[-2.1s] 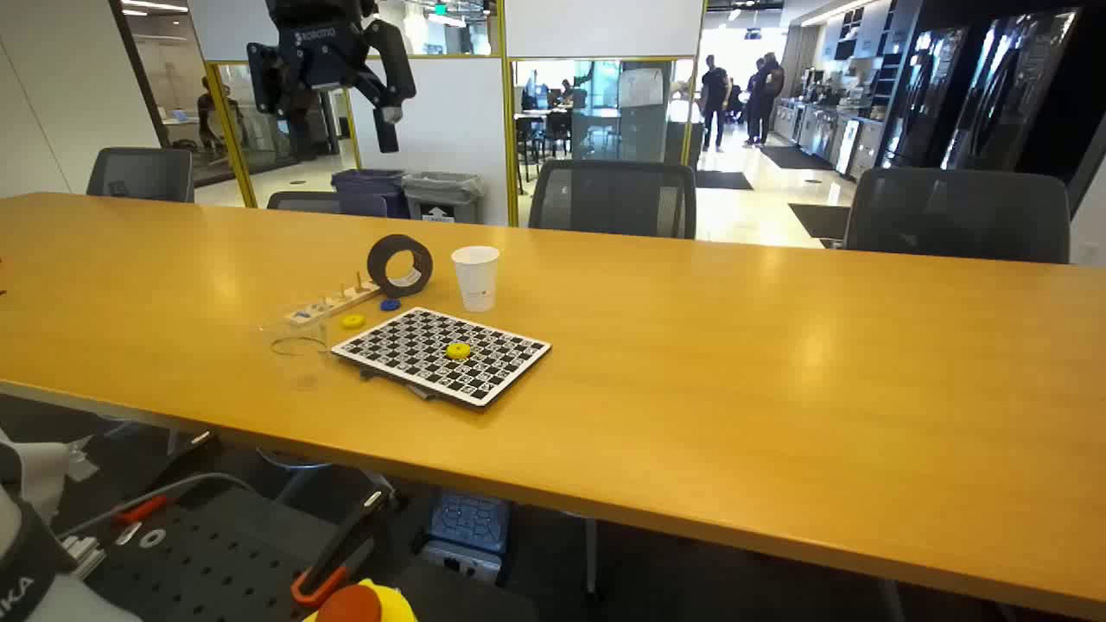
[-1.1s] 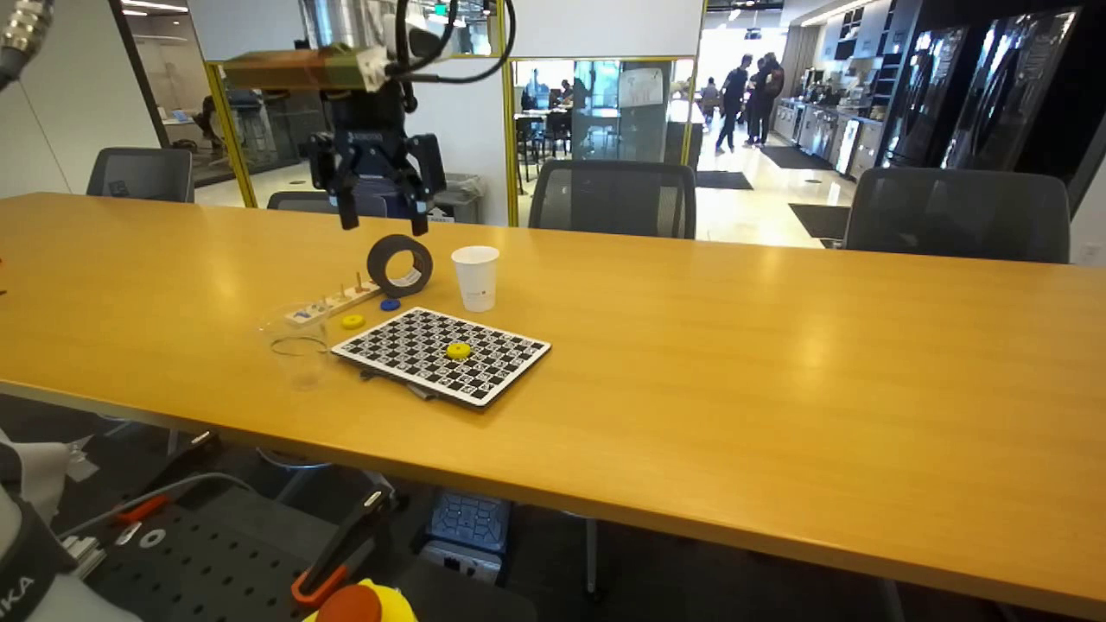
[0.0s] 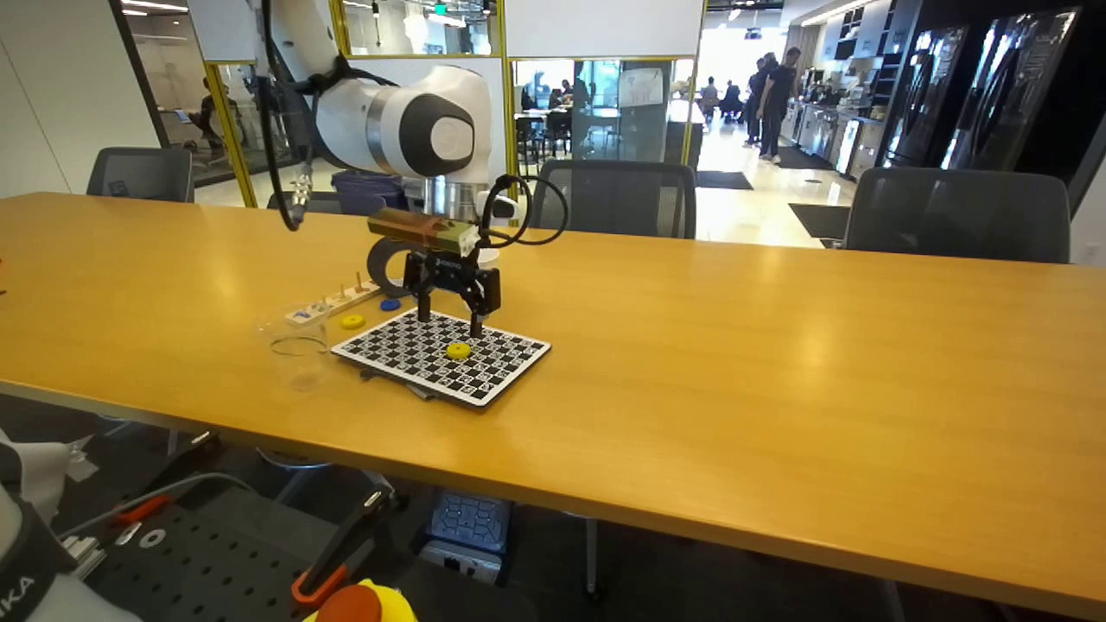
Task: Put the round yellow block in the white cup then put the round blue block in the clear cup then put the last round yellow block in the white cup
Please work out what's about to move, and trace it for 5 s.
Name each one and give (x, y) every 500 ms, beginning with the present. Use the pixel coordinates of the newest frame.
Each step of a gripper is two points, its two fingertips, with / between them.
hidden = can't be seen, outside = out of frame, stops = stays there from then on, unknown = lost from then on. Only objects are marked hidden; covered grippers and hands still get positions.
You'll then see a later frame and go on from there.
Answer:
round yellow block: (458, 351) (458, 351) (458, 351) (458, 351) (457, 349) (458, 314) (461, 238) (464, 229) (473, 246) (477, 254) hidden
gripper: (474, 336)/(427, 323) (486, 353)/(441, 339) (486, 354)/(442, 340) (480, 354)/(438, 340) (468, 355)/(449, 348) (472, 323)/(453, 317) (475, 231)/(456, 227) (477, 231)/(460, 227) (486, 248)/(469, 244) (495, 249)/(466, 242) (455, 231)/(413, 225)

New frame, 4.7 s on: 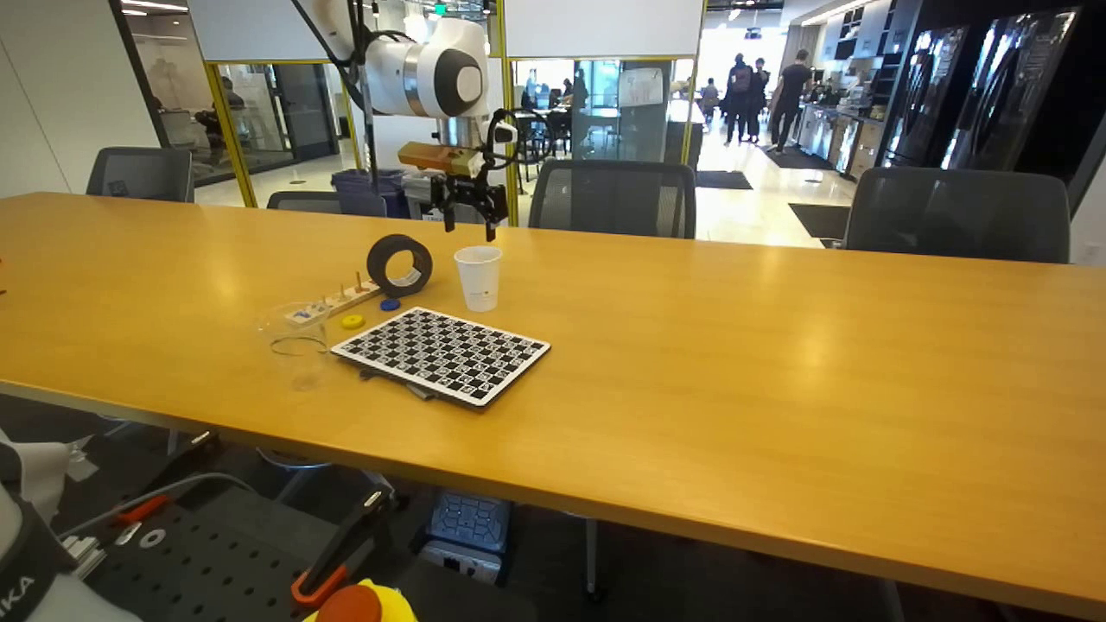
round blue block: (391, 304) (391, 304) (391, 304) (391, 304) (391, 304) (391, 304) (391, 304) (392, 304) (397, 304) (381, 282) (339, 271)
gripper: (491, 240)/(453, 232) (412, 237)/(366, 234) (387, 267)/(336, 272) (398, 277)/(350, 288) (407, 280)/(362, 290) (413, 288)/(369, 298) (418, 295)/(374, 304) (415, 299)/(386, 305) (411, 300)/(392, 305) (394, 278)/(373, 281) (354, 268)/(330, 270)

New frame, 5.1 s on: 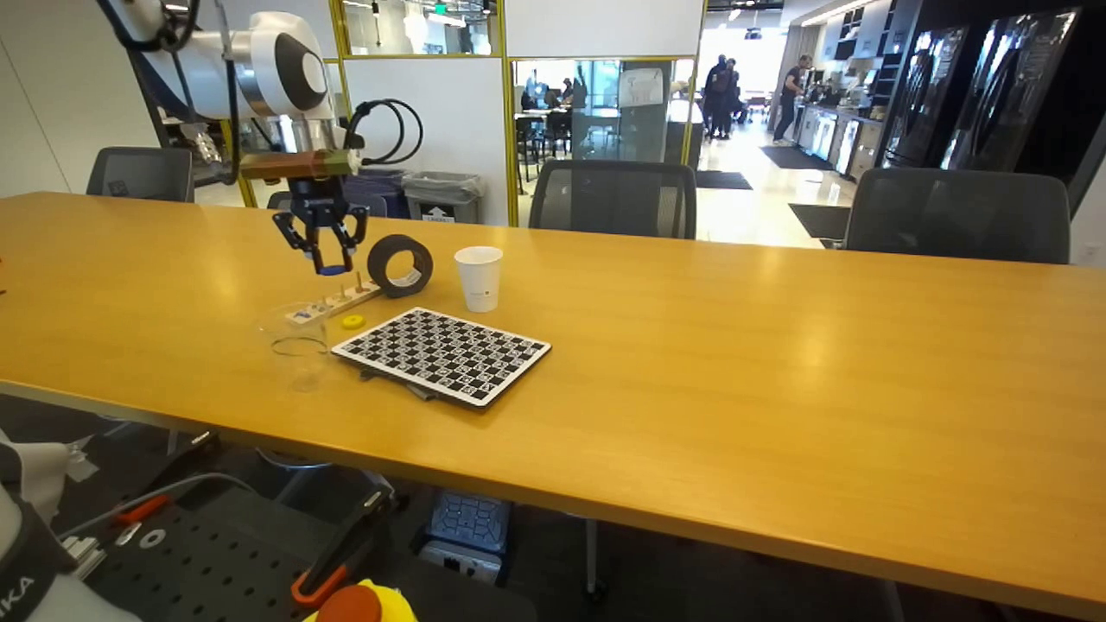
round blue block: (334, 270) (293, 287) (280, 297) (297, 331) (313, 365) (320, 378) stops
gripper: (349, 269)/(324, 272) (310, 288)/(281, 290) (299, 297)/(271, 295) (306, 302)/(267, 299) (330, 277)/(269, 278) (344, 264)/(286, 272) (355, 291)/(302, 305) (368, 304)/(319, 318) (380, 311)/(333, 324) (381, 312)/(334, 324) (372, 316)/(346, 323)

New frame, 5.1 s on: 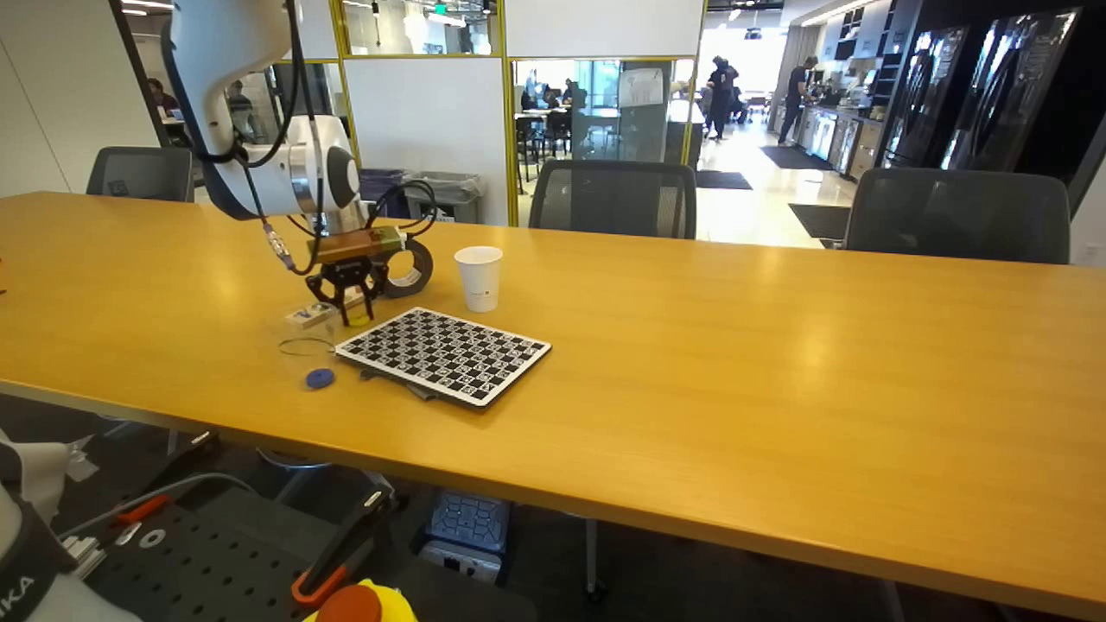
round yellow block: (358, 321) (366, 291) (404, 251) (443, 231) (470, 244) hidden hidden hidden hidden hidden hidden
gripper: (370, 316)/(349, 322) (377, 289)/(356, 295) (406, 224)/(385, 229) (460, 226)/(439, 231) (485, 245)/(465, 249) (495, 241)/(454, 246) (461, 212)/(411, 213) (393, 200)/(337, 195) (318, 193)/(252, 189) (262, 160)/(186, 162) (267, 140)/(188, 145)

